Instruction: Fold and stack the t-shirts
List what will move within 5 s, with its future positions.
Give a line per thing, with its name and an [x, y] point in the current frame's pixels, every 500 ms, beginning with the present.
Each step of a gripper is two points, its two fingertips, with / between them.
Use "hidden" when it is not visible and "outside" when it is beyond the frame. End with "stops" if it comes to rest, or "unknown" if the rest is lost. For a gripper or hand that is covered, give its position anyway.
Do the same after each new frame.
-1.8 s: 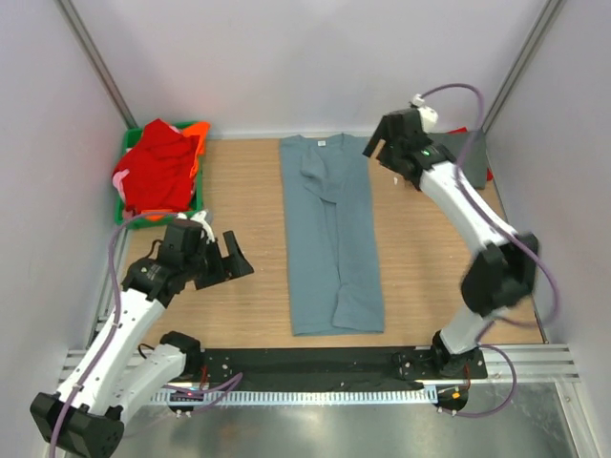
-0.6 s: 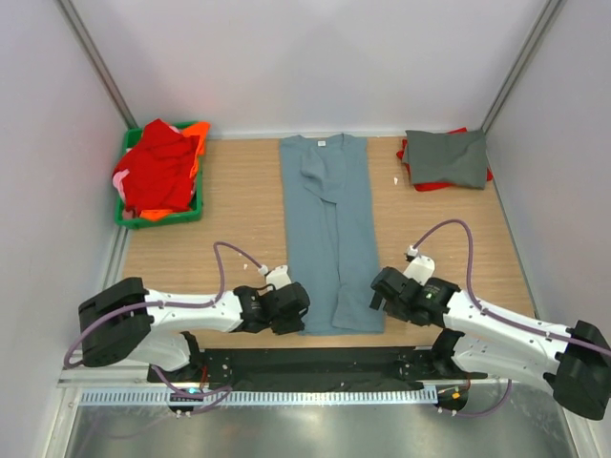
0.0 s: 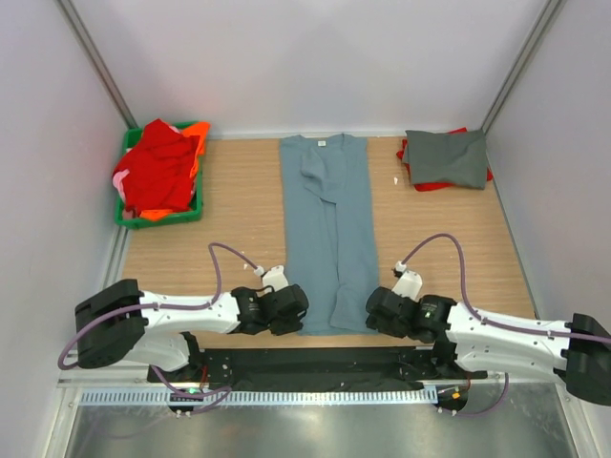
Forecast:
blue-grey t-shirt: [331, 235] [330, 238] [328, 235] [328, 214] [329, 209] [329, 207] stops
robot's left gripper: [299, 324]/[299, 324] [293, 326]/[294, 326] [293, 315]/[293, 315] [279, 267]/[280, 267] [292, 236]/[293, 236] [289, 226]/[289, 226] [291, 215]/[291, 215] [277, 210]/[295, 204] [259, 202]/[287, 192] [270, 267]/[297, 259] [276, 272]/[297, 265]
robot's right gripper: [369, 322]/[382, 326] [379, 327]/[379, 327] [359, 314]/[360, 314] [367, 255]/[367, 255] [374, 229]/[374, 229] [366, 216]/[366, 216] [368, 209]/[368, 209] [357, 182]/[383, 188] [369, 206]/[396, 213] [367, 257]/[390, 265] [370, 260]/[383, 264]

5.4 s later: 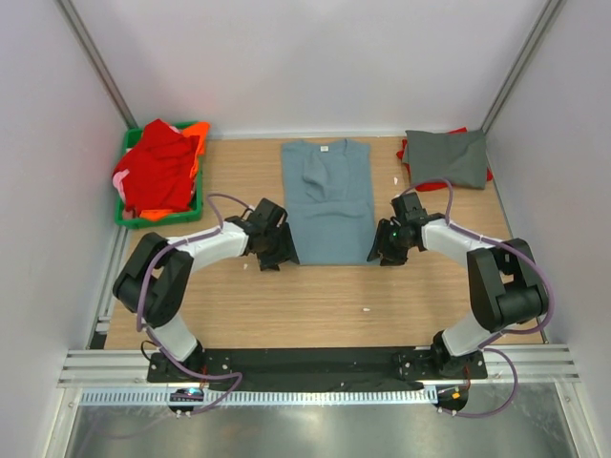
blue-grey t-shirt: [329, 203] [329, 203] [328, 220] [323, 244] [319, 239] [319, 227] [321, 222] [320, 217] [316, 206] stops
robot's left gripper: [280, 268]/[297, 261] [292, 261]/[292, 260] [297, 275]/[298, 275] [287, 303]/[288, 303] [275, 276]/[275, 276] [269, 235]/[269, 235] [275, 215]/[276, 215] [273, 192]/[274, 192] [235, 206]/[259, 192] [227, 223]/[256, 210] [213, 250]/[242, 241]
robot's right gripper: [369, 259]/[381, 263] [372, 261]/[373, 261] [378, 275]/[378, 276] [377, 295]/[377, 295] [373, 266]/[373, 266] [367, 231]/[367, 231] [370, 206]/[370, 206] [358, 174]/[361, 176] [353, 176]/[378, 187] [347, 178]/[371, 188] [344, 190]/[355, 196]

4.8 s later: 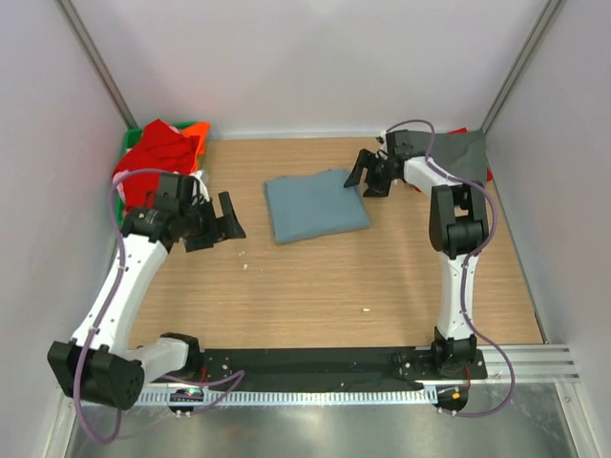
blue-grey t-shirt: [316, 205] [305, 211] [310, 204] [349, 173] [380, 160] [409, 151] [424, 143] [442, 134] [446, 144] [453, 158] [457, 166]
robot's left gripper: [215, 244]/[244, 234] [204, 264]/[235, 256] [212, 271]/[241, 263] stops
robot's right gripper: [345, 187]/[363, 195] [335, 204]/[335, 204] [337, 183]/[337, 183] [368, 148]/[369, 148] [406, 126]/[407, 126] [424, 123]/[425, 124] [432, 117]/[432, 118] [463, 104]/[464, 104] [465, 116]/[466, 117] [487, 128]/[502, 146] [513, 126]/[537, 146]

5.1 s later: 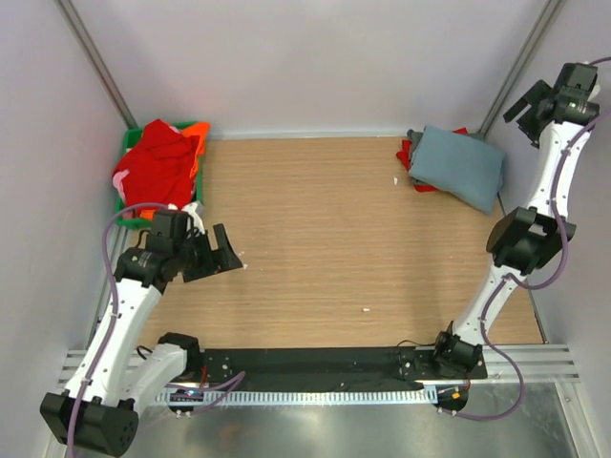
blue-grey t-shirt: [457, 167] [457, 167] [457, 167] [457, 167] [457, 168] [456, 168] [453, 167] [432, 161] stops
folded dark grey t-shirt: [446, 158] [446, 158] [446, 158] [446, 158] [446, 158] [446, 158] [443, 157] [418, 155] stops
folded red t-shirt: [443, 159] [443, 159] [443, 159] [443, 159] [443, 159] [443, 159] [439, 159] [412, 158] stops
robot's right gripper: [506, 121]/[530, 142] [443, 124]/[466, 141] [401, 136]/[427, 144] [424, 134]/[444, 142] [415, 142]/[434, 148] [425, 151]/[428, 152] [419, 150]/[419, 150] [393, 152]/[399, 150] [387, 138]/[410, 137] [407, 200]/[433, 206] [424, 205]/[445, 214]

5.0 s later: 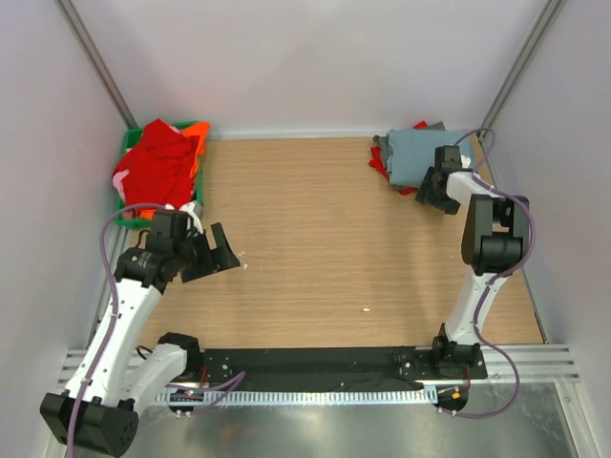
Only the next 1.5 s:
robot's left gripper: [211, 271]/[238, 262] [211, 272]/[239, 262] [209, 271]/[238, 261] [193, 247]/[225, 239]
robot's right gripper: [425, 203]/[446, 212] [429, 182]/[449, 190] [421, 187]/[448, 198] [378, 226]/[405, 233]

